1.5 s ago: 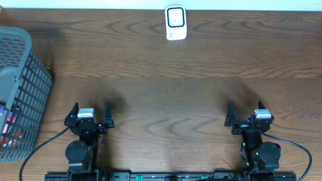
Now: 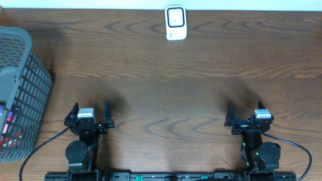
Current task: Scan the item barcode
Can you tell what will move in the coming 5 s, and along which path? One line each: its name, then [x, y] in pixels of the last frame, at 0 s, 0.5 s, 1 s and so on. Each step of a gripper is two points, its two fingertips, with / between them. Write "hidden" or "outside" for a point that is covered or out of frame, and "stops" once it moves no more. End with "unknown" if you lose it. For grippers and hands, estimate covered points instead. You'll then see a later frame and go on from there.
left gripper: [76, 103]/[107, 102] [76, 103]/[107, 102] [76, 103]/[107, 102] [87, 101]/[113, 110] [104, 99]/[124, 123] [51, 93]/[72, 100] outside outside outside [1, 109]/[14, 114] [1, 114]/[11, 119]

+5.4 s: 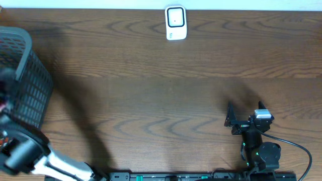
purple and red pack: [2, 107] hidden [160, 46] [170, 79] [171, 97] stops
teal packet: hidden [8, 126] [8, 126] [8, 126] [8, 126] hidden hidden hidden hidden hidden [3, 113]
left gripper: [0, 102]/[7, 107] outside [152, 43]/[157, 59] [166, 60]/[164, 79] [141, 33]/[152, 49] outside outside outside [2, 120]/[11, 127] [3, 122]/[9, 128] [1, 108]/[6, 114]

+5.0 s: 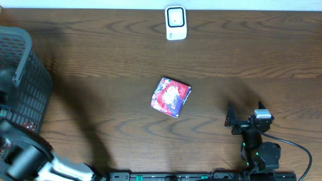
teal packet: [3, 113] [15, 11] [175, 49] [196, 73] [198, 84] stops
left gripper: [1, 108]/[6, 114] [9, 7]/[14, 16] [172, 51]/[175, 59] [195, 70]/[194, 81] [197, 71]/[196, 81] [181, 27]/[183, 39] [172, 1]/[175, 14] outside outside outside [2, 121]/[10, 130]

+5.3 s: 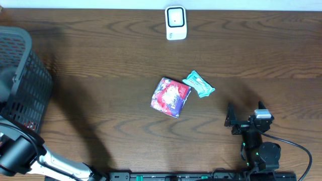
red snack bar: [18, 134] [18, 134] [18, 134] [18, 134] [19, 134] [14, 121] [18, 45] [110, 25] [168, 46] [174, 67] [174, 67]
left gripper: [3, 129]/[11, 138] [4, 132]/[11, 141] [5, 133]/[10, 141] [6, 134]/[10, 141] [8, 134]/[11, 140] [5, 120]/[8, 126] [11, 43]/[14, 50] [107, 25]/[110, 31] [162, 45]/[163, 53] [153, 60]/[151, 75] [111, 35]/[111, 49]

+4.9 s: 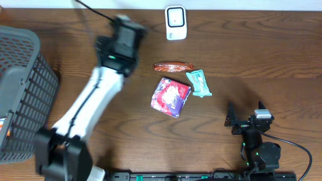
small orange packet: [4, 126] [4, 126] [4, 126] hidden hidden hidden [20, 98] [100, 83] [180, 69] [180, 70] [180, 72]
left gripper: [135, 38]/[133, 53] [15, 23]/[23, 35] outside outside [1, 117]/[9, 124] [1, 118]/[7, 124] [16, 93]/[21, 99] [98, 78]/[99, 86] [180, 63]/[177, 74] [146, 57]/[147, 68] [112, 50]/[116, 63]

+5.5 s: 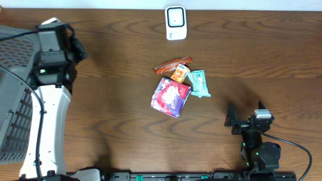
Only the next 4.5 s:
left gripper: [78, 44]/[86, 57] [65, 45]/[73, 58] [51, 46]/[60, 58] [70, 59]/[79, 78] [82, 87]/[94, 103] [85, 93]/[97, 108] stops
right gripper: [230, 103]/[260, 101] [230, 103]/[260, 101] [230, 103]/[260, 101] [230, 103]/[260, 101] [230, 103]/[260, 101] [214, 112]/[231, 105] [222, 121]/[235, 102] [215, 100]/[237, 96] [186, 91]/[195, 79] [177, 96]/[187, 80]

